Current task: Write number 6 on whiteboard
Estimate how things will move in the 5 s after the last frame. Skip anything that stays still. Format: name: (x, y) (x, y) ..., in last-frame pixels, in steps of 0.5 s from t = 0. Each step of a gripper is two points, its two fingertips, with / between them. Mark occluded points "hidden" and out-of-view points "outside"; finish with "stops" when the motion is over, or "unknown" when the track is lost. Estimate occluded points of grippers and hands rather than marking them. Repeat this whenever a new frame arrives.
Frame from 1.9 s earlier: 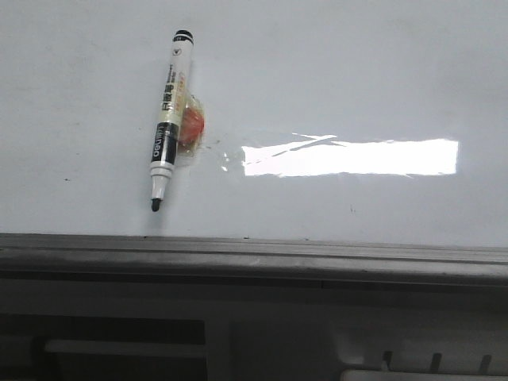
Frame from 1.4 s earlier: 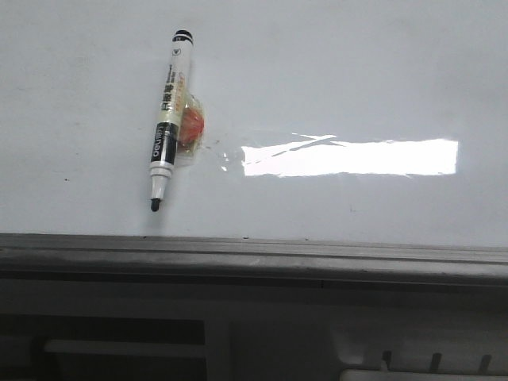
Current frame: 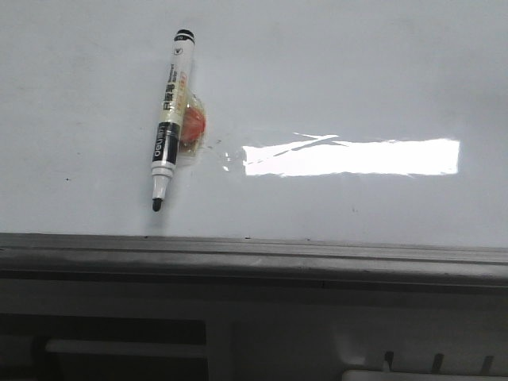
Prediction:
whiteboard marker with taped red magnet: (173, 121) (173, 120) (173, 120) (235, 178) (242, 260) (239, 252) (236, 243) (249, 223) (337, 113) (425, 4) (491, 0)
left gripper: outside outside (164, 75)/(179, 161) (189, 213)/(205, 249) (181, 268)/(183, 311) (181, 254)/(181, 303) (181, 240)/(180, 294) (178, 242)/(175, 300) outside outside outside

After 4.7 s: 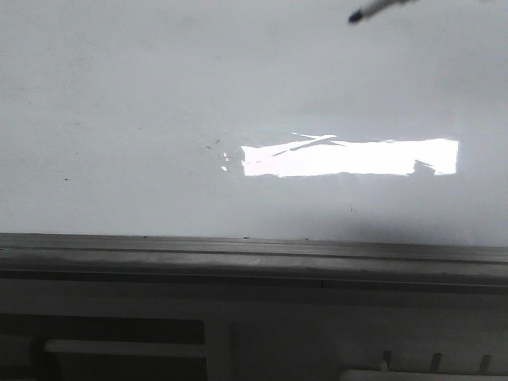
whiteboard marker with taped red magnet: (500, 0) (485, 0) (463, 7) (423, 39) (419, 45) (409, 64) (421, 160) (441, 151) (441, 133) (429, 130) (416, 131)
right gripper: outside outside outside (433, 18)/(437, 7) (425, 24)/(430, 12) (414, 43)/(419, 29) (426, 140)/(428, 123) (447, 129)/(447, 112) (446, 109)/(446, 91) (434, 105)/(434, 87) (422, 105)/(422, 87)

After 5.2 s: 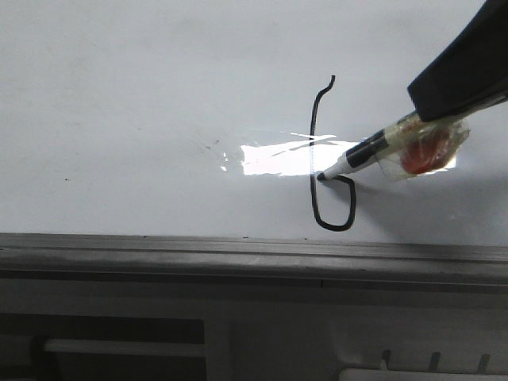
whiteboard marker with taped red magnet: (410, 132) (401, 134) (441, 25) (399, 108) (327, 160) (286, 187) (282, 159) (233, 106) (186, 112) (210, 102) (210, 106)
left gripper: outside outside outside (122, 139)/(91, 209) (229, 179)/(227, 274) (254, 177)/(270, 237) (254, 158)/(271, 208) (232, 90)/(238, 137) (225, 53)/(200, 128) (275, 42)/(228, 118) (277, 37)/(241, 110)
right gripper: (416, 106)/(417, 88) (406, 109)/(406, 91) outside (424, 66)/(411, 34) (329, 132)/(312, 96) (285, 163)/(266, 129) (289, 176)/(268, 139) outside outside outside outside

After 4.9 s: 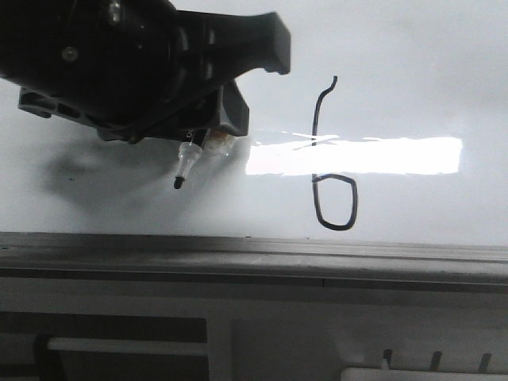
left gripper: (284, 46)/(243, 119) (249, 0)/(235, 73) outside outside outside outside outside outside outside outside outside

